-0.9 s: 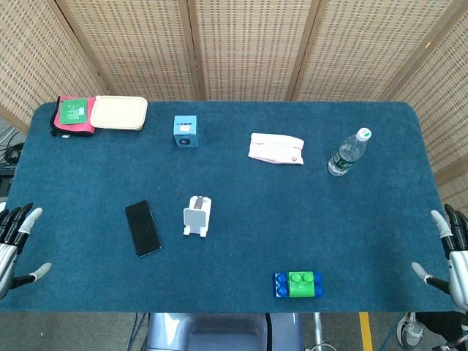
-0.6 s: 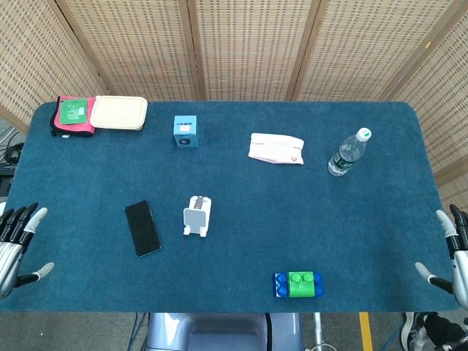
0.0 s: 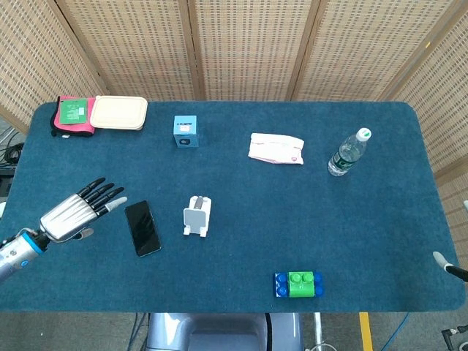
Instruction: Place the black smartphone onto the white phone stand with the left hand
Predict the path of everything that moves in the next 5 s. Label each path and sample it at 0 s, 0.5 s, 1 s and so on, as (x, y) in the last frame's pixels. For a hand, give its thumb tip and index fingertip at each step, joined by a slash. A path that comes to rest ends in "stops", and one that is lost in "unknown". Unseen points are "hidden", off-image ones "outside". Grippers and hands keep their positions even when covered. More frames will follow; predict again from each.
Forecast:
black smartphone: (143, 228) (143, 228) (143, 228) (143, 228) (140, 232) (147, 224) (167, 204) (181, 205) (189, 208) (195, 212) (195, 213)
left robot hand: (93, 231)/(127, 198) (115, 235)/(155, 215) (122, 236)/(163, 217) (124, 236)/(166, 218) (127, 235)/(160, 220) (136, 228)/(163, 215) (154, 208)/(185, 205) (166, 199)/(198, 217) (174, 200)/(208, 219) (180, 205)/(214, 224) (181, 205)/(215, 225)
right robot hand: (434, 253)/(465, 202) (440, 248)/(467, 199) (443, 247)/(467, 198) (444, 246)/(467, 198) (445, 247)/(467, 198) (445, 247)/(467, 199) (446, 248)/(467, 200) (448, 250)/(467, 201) (451, 251)/(467, 203) (455, 251)/(467, 203) (457, 251)/(467, 203)

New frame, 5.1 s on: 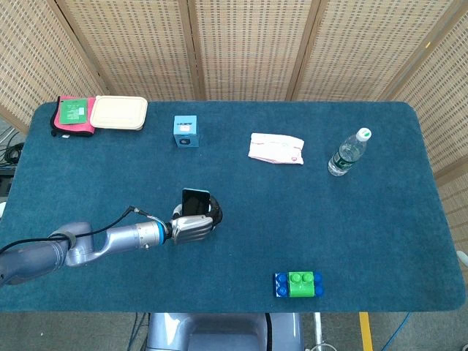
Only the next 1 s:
left robot hand: (181, 205)/(215, 225) (178, 205)/(225, 225) (183, 203)/(222, 192)

